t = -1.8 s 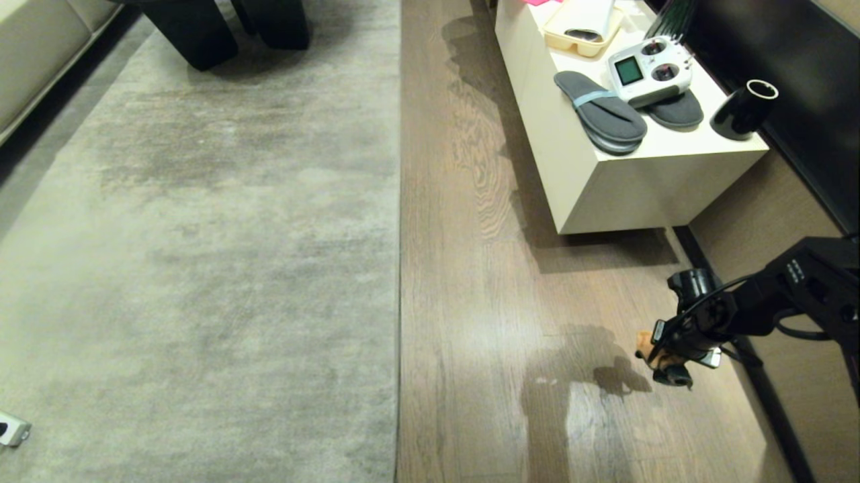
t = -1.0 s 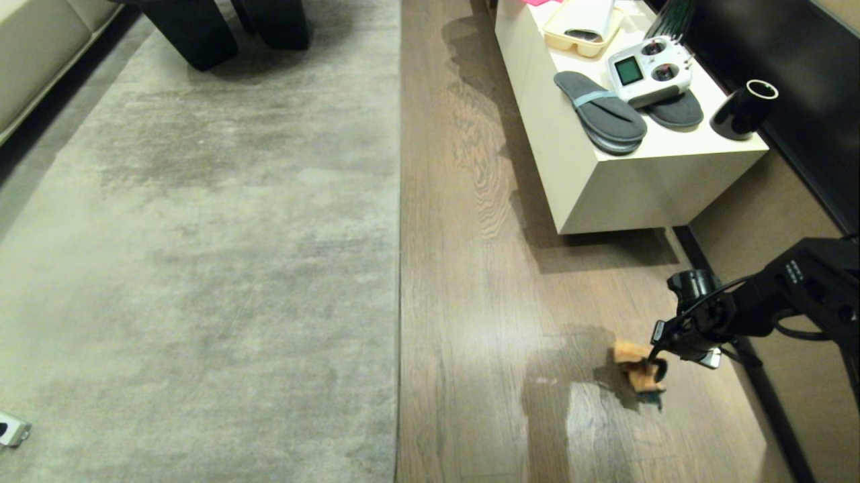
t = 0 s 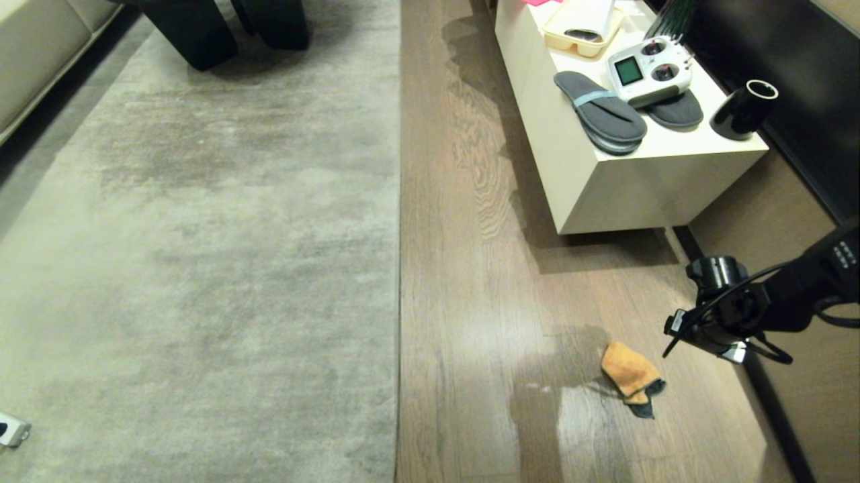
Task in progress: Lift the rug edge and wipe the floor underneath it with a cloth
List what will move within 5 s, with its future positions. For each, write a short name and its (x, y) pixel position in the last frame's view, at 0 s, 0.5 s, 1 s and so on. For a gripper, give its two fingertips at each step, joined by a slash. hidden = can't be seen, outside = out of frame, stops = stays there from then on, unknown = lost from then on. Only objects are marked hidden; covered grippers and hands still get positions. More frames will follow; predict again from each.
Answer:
robot's right gripper: (661, 331)/(711, 352) (691, 343)/(724, 356) (739, 339)/(741, 339) (776, 330)/(778, 330) (819, 414)/(821, 414) outside outside outside stops

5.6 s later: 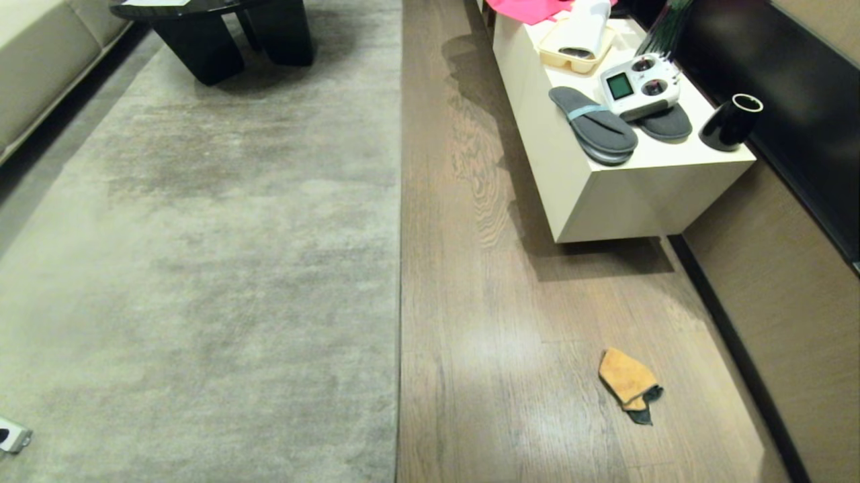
orange and dark grey cloth: (630, 384) (627, 403) (624, 423) (623, 441) (623, 443) (622, 444) (622, 444) (622, 444) (620, 446) (614, 454) (606, 464)

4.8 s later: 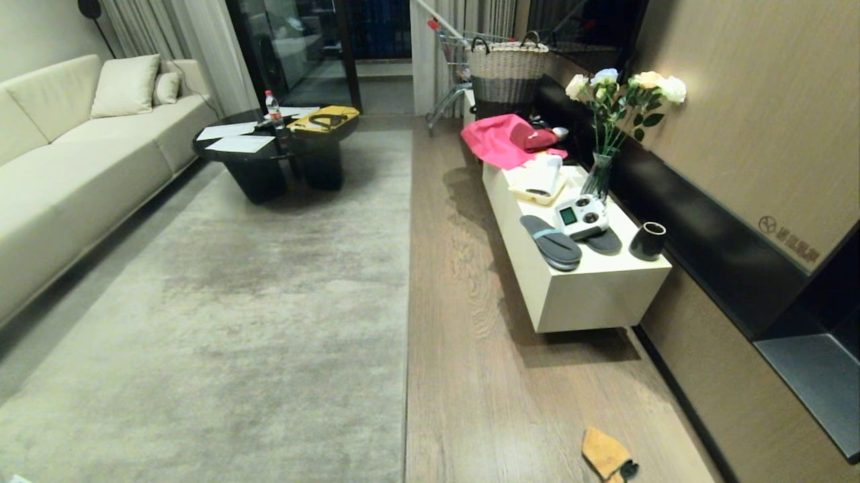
orange and dark grey cloth: (609, 460) (602, 469) (594, 477) (588, 480) (585, 482) stops

